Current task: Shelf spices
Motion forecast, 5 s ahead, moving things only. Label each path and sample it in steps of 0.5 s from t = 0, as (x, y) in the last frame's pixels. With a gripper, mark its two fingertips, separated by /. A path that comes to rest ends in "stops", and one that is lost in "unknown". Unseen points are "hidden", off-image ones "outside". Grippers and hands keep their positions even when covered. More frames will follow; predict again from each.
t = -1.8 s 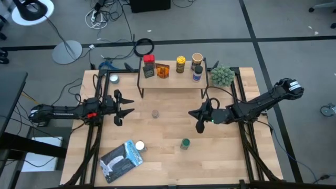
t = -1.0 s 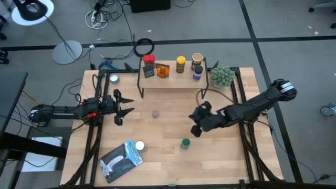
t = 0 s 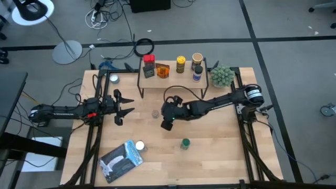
robot's right gripper: (162, 114)/(164, 109) (154, 118)/(157, 112) (154, 119)/(157, 110) (153, 117)/(157, 109) (154, 115)/(156, 110) (154, 114)/(156, 110) (152, 119)/(154, 112) (150, 117)/(153, 106) (150, 117)/(153, 108) stops

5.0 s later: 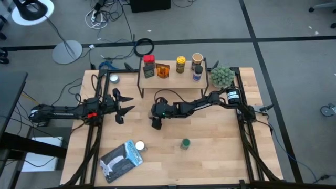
small clear spice shaker: (151, 114) (151, 114) (150, 108) (152, 92) (151, 81) stops
robot's right gripper: (149, 118)/(152, 110) (150, 117)/(151, 111) (149, 111)/(151, 105) (149, 92)/(151, 87) (151, 83)/(153, 77) (150, 82)/(153, 76) (149, 82)/(152, 75) (149, 79)/(151, 72) (169, 86)/(169, 85) (165, 78)/(165, 78) (163, 74)/(163, 74)

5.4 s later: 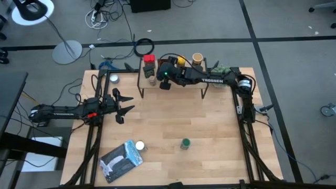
robot's right gripper: (162, 70)/(162, 70) (162, 72)/(162, 72) (168, 86)/(168, 86) (187, 109)/(187, 109) (176, 123)/(176, 122) (174, 123)/(174, 123) (174, 123)/(174, 123) (174, 123)/(174, 123) (173, 120)/(173, 120) (163, 128)/(164, 123) (147, 145)/(145, 133)

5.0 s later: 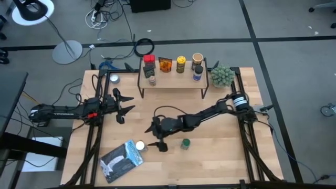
white-lidded spice jar: (141, 146) (140, 146) (140, 146) (140, 145) (140, 140) (146, 122) (166, 91) (168, 85) (169, 78) (170, 75) (170, 75)
robot's right gripper: (147, 145)/(145, 133) (142, 151)/(138, 138) (141, 152)/(138, 141) (140, 149)/(138, 143) (140, 144)/(139, 137) (147, 126)/(146, 119) (166, 94)/(167, 87) (169, 76)/(172, 70) (169, 77)/(171, 70) (171, 73)/(173, 66) (181, 86)/(182, 84)

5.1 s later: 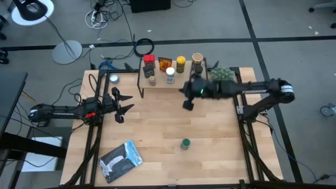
green-lidded spice jar: (185, 144) (185, 144) (185, 144) (185, 144) (185, 144) (185, 144) (185, 144) (185, 144) (184, 143) (180, 139) (180, 140)
robot's right gripper: (179, 91)/(179, 90) (167, 92)/(167, 92) (170, 84)/(170, 84) (171, 82)/(171, 82) (171, 84)/(171, 84) (190, 91)/(190, 91) (203, 120)/(203, 120) (198, 135)/(198, 135) (189, 148)/(189, 147) (183, 135)/(183, 135) (185, 145)/(185, 145)

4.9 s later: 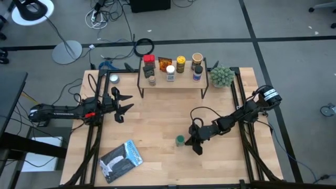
green-lidded spice jar: (180, 141) (178, 140) (178, 140) (176, 135) (174, 132) (173, 129) (172, 127) stops
robot's left gripper: (132, 97)/(134, 104) (131, 95)/(132, 102) (134, 98)/(135, 105) (145, 109)/(145, 115) (150, 115)/(150, 121) (154, 117)/(154, 122) stops
robot's right gripper: (185, 145)/(185, 145) (184, 144)/(184, 144) (184, 145)/(184, 145) (182, 138)/(182, 138) (180, 138)/(180, 138) (179, 134)/(179, 134) (177, 124)/(177, 124) (181, 129)/(181, 128) (184, 124)/(186, 120) (180, 130)/(182, 118) (173, 132)/(174, 120)

